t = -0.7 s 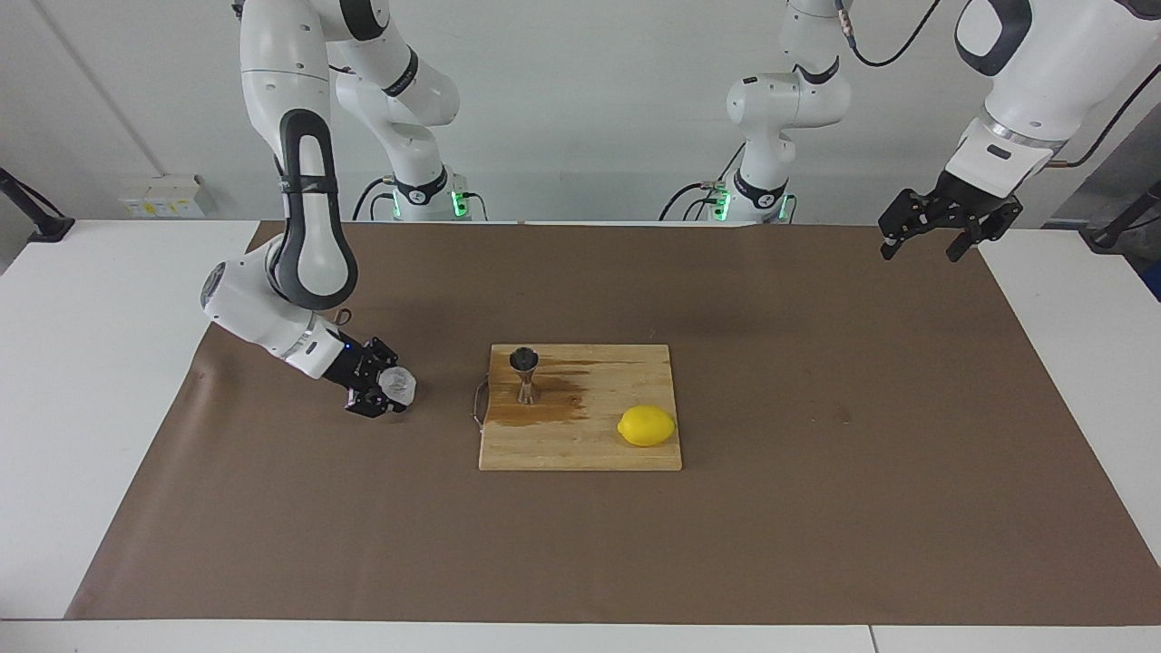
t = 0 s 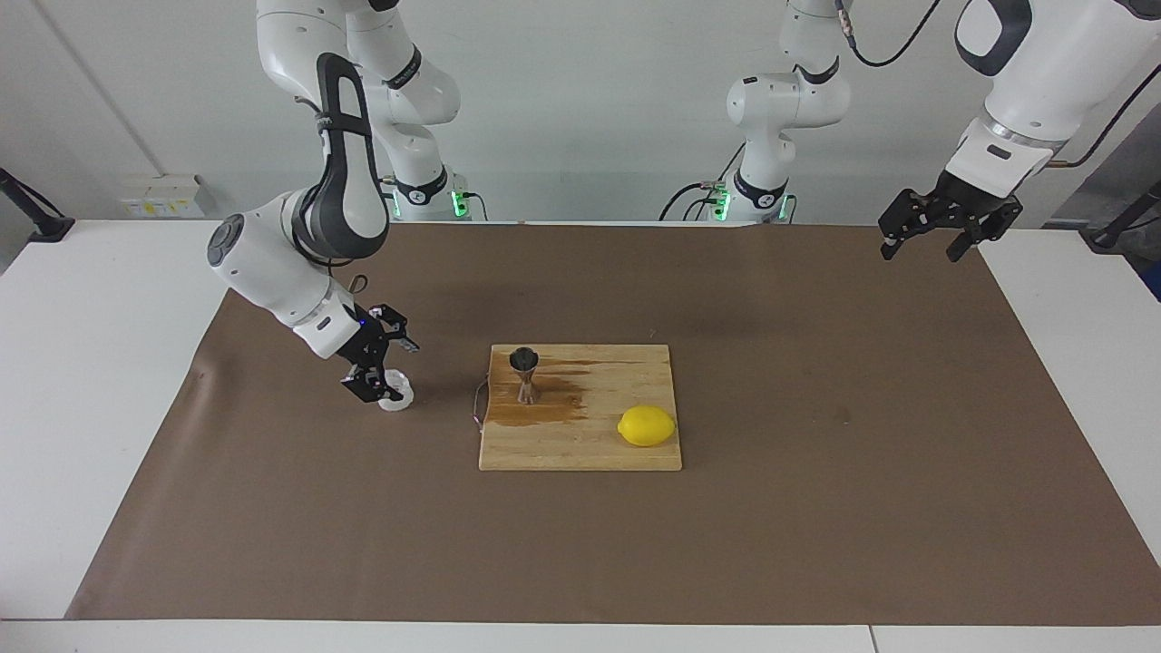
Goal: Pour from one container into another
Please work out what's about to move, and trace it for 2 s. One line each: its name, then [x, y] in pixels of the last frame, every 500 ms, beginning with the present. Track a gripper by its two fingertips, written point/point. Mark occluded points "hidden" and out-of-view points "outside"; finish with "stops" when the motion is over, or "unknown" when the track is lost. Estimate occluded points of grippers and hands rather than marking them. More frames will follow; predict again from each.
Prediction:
robot's right gripper: [400, 395]/[415, 350] [396, 383]/[427, 341] [370, 360]/[420, 336] [308, 275]/[367, 282] [295, 262]/[355, 271]

